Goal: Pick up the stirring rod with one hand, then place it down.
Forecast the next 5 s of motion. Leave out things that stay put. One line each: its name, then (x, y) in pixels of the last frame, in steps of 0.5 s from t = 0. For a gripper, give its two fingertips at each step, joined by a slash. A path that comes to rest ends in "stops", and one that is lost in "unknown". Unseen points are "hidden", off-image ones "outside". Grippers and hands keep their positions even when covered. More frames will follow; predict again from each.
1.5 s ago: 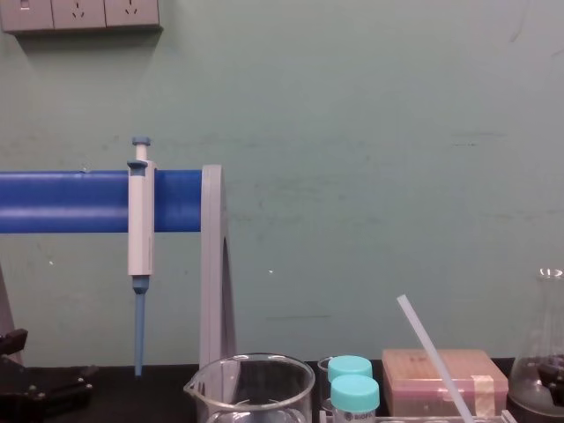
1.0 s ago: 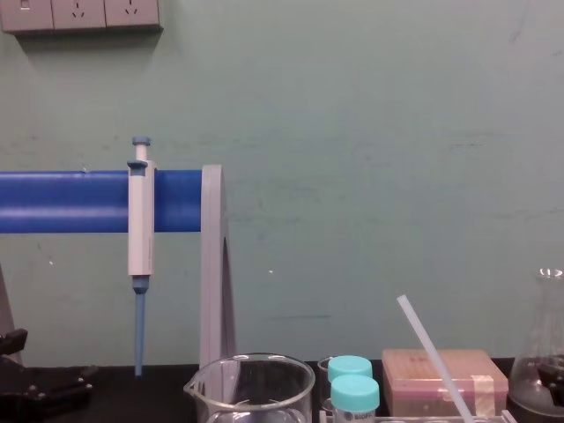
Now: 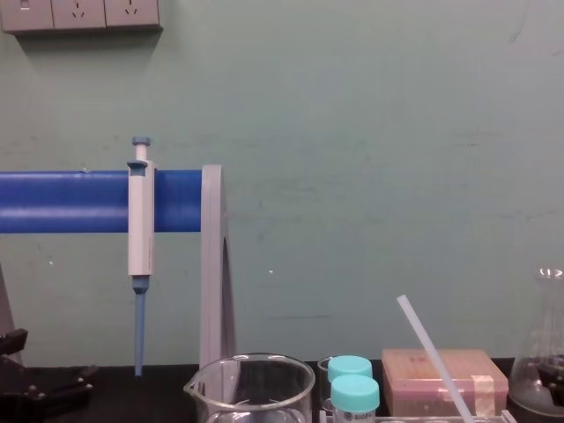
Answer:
translucent white stirring rod: (462, 408) (462, 408) (462, 408) (462, 408) (462, 408) (462, 408) (463, 404) (467, 395) (470, 385) (479, 365) (490, 310)
right black gripper: (553, 391)/(539, 371) (509, 387)/(514, 359) (465, 383)/(489, 347) (421, 379)/(464, 336) (409, 378)/(451, 336) (397, 378)/(438, 337) (394, 371)/(431, 335) (406, 354)/(431, 329) (417, 338)/(431, 323) (435, 310)/(443, 303) (453, 253)/(461, 246)

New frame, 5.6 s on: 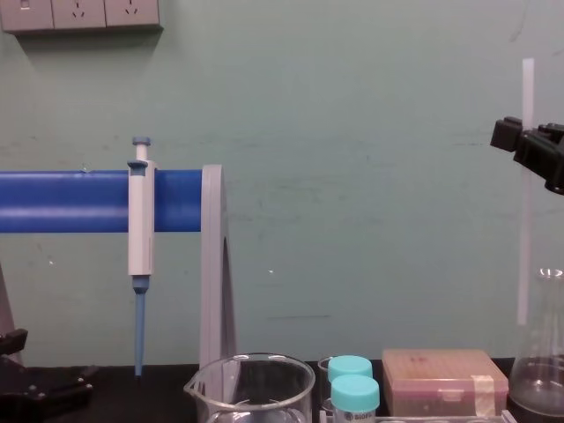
translucent white stirring rod: (525, 191) (524, 193) (521, 200) (521, 204) (521, 205) (520, 206) (520, 207) (518, 209) (518, 211) (515, 237) (511, 268)
right black gripper: (494, 134)/(506, 128) (493, 137)/(504, 131) (490, 143)/(501, 137) (490, 147)/(501, 141) (490, 149)/(501, 143) (489, 150)/(501, 144) (489, 151)/(501, 145) (487, 153)/(499, 146) (486, 155)/(498, 148) (483, 181)/(494, 174) (478, 214)/(489, 207)

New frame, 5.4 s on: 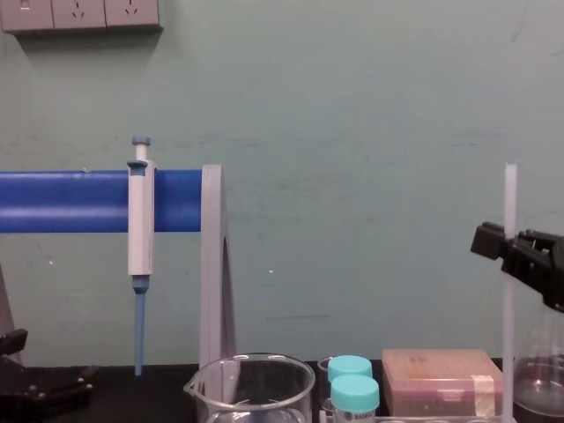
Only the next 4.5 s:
translucent white stirring rod: (509, 293) (500, 329) (492, 380) (488, 398) (480, 400) (465, 407) stops
right black gripper: (474, 240)/(486, 234) (467, 273)/(478, 267) (457, 323)/(467, 315) (453, 342)/(464, 333) (449, 346)/(464, 333) (446, 342)/(478, 318) (482, 320)/(531, 296) (497, 366)/(513, 356) (502, 374)/(511, 366) (503, 372)/(511, 365)

